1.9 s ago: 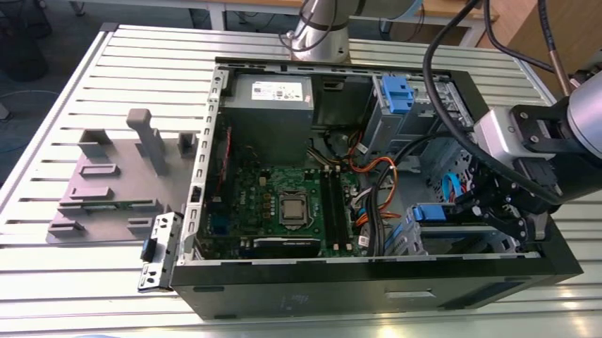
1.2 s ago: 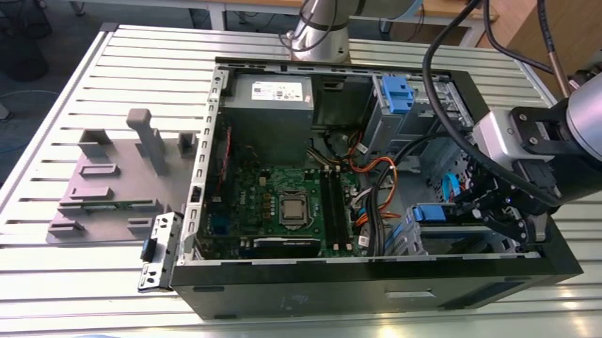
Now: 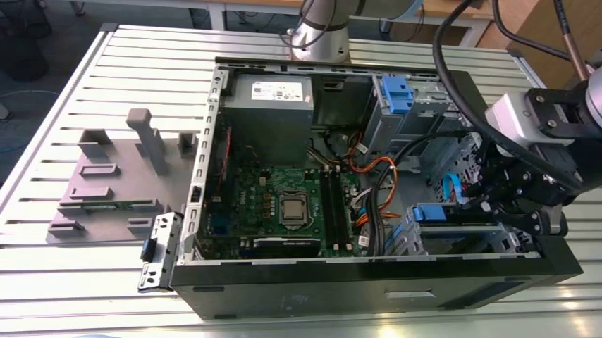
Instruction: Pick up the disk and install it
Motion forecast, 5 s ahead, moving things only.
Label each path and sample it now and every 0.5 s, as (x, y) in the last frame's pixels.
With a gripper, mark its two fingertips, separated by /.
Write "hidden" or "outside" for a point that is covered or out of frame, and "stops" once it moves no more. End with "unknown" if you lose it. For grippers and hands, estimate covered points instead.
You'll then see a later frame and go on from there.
gripper: (469, 195)/(472, 205) (470, 200)/(470, 201) (467, 202)/(467, 202) (465, 203)/(465, 204) (464, 204)/(464, 205) (464, 205)/(464, 206) (464, 206)/(464, 206) (468, 202)/(468, 203) (472, 200)/(472, 201) (476, 199)/(476, 200) (482, 194)/(482, 194)

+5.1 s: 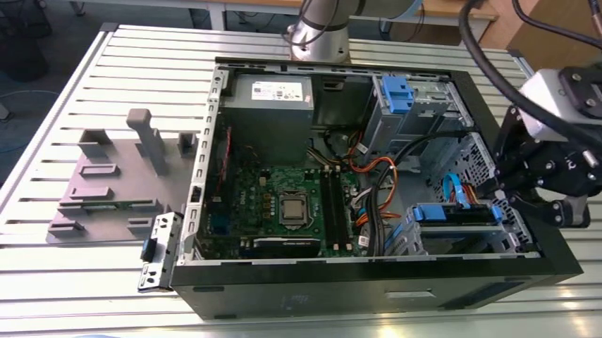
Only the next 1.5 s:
gripper: (484, 192)/(484, 193) (492, 185)/(492, 186) (501, 178)/(501, 178) (504, 175)/(504, 176)

